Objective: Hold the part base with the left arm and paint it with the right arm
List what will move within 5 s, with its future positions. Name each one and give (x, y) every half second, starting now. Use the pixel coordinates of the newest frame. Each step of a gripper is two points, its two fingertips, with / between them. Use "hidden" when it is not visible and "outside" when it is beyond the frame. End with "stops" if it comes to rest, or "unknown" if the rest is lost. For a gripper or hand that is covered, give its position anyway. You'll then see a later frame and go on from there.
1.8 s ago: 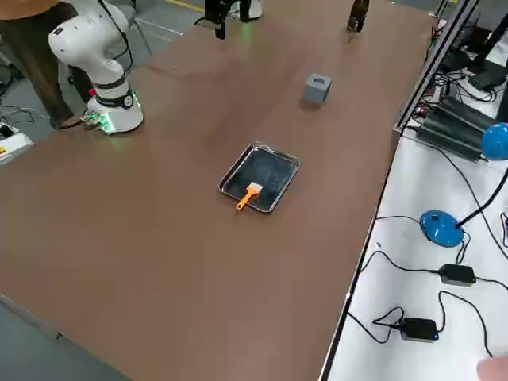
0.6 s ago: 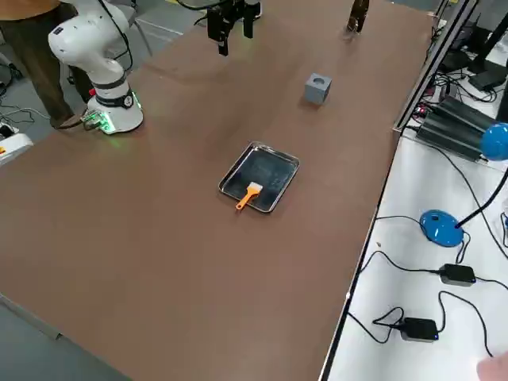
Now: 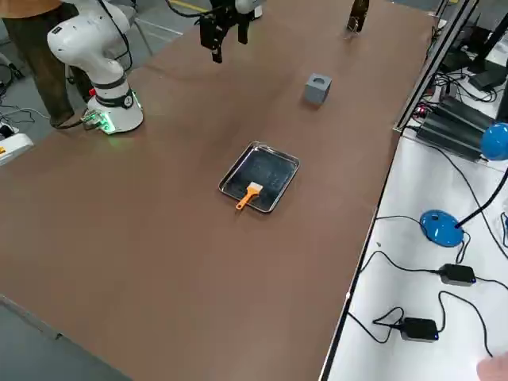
robot's left gripper: outside outside (301, 17)/(313, 11) (299, 27)/(311, 23) (298, 32)/(309, 27) (299, 33)/(310, 29) (311, 44)/(318, 41) (321, 58)/(321, 58) (324, 67)/(324, 67) (324, 71)/(324, 71) (324, 73)/(324, 73)
robot's right gripper: (219, 61)/(242, 44) (219, 73)/(240, 51) (220, 135)/(238, 103) (240, 193)/(249, 163) (240, 211)/(245, 184) (234, 218)/(239, 194) (237, 215)/(245, 194) (241, 210)/(246, 196) (242, 206)/(245, 198) (242, 203)/(243, 202) (243, 201)/(244, 200)

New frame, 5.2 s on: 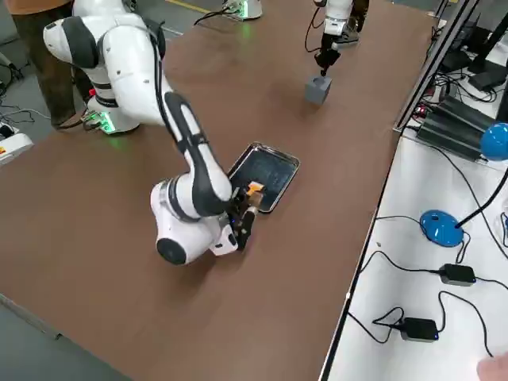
orange paint brush: (251, 193) hidden hidden hidden hidden (275, 164) (271, 167) (275, 164) (281, 158) hidden hidden
robot's right gripper: (246, 197)/(247, 196) (257, 177)/(258, 175) (255, 189)/(255, 188) (259, 188)/(259, 187) (272, 173)/(272, 172) (287, 149)/(287, 148) (276, 161)/(277, 160) (265, 177)/(265, 176) (274, 163)/(275, 162) (304, 134)/(304, 133) (319, 118)/(318, 116)

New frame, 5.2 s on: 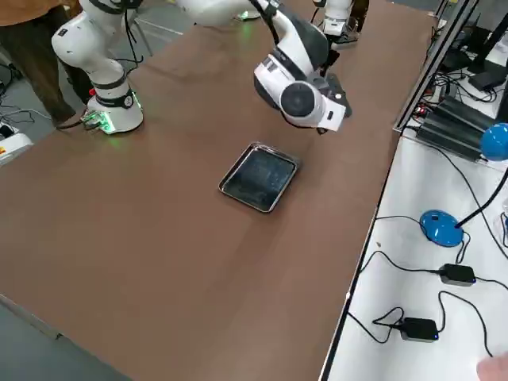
orange paint brush: hidden hidden (321, 101) (319, 103) (316, 104) (309, 102) (303, 100) (302, 100) (301, 99) (311, 101) (323, 104)
robot's right gripper: (318, 117)/(317, 116) (320, 115)/(319, 114) (319, 104)/(318, 103) (320, 107)/(319, 106) (314, 108)/(313, 107) (307, 105)/(306, 104) (299, 101)/(298, 100) (297, 100)/(296, 100) (298, 101)/(297, 101) (307, 100)/(306, 100) (320, 101)/(320, 100)

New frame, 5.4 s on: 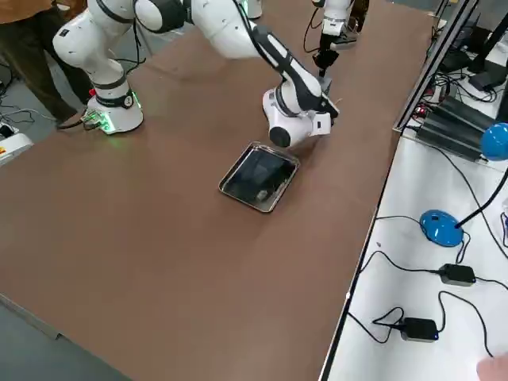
orange paint brush: (333, 106) hidden hidden hidden hidden (248, 195) hidden hidden hidden hidden (249, 195)
robot's left gripper: (321, 74)/(322, 74) (321, 74)/(322, 74) (321, 74)/(322, 74) (334, 46)/(341, 44) outside outside outside outside outside outside outside
robot's right gripper: (329, 108)/(328, 108) (310, 124)/(309, 123) (274, 158)/(274, 156) (247, 194)/(248, 193) (244, 198)/(245, 196) (240, 204)/(242, 200) (236, 209)/(241, 200) (228, 218)/(240, 193) (222, 194)/(239, 166) (244, 144)/(262, 121) (245, 79)/(267, 60)

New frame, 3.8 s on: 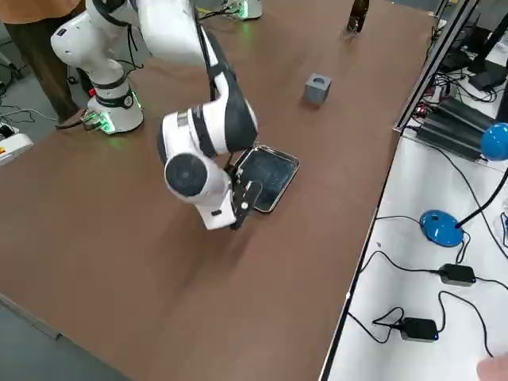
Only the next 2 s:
robot's right gripper: (221, 209)/(236, 182) (234, 167)/(252, 141) (248, 96)/(268, 77) (240, 67)/(260, 50) (230, 48)/(250, 32)

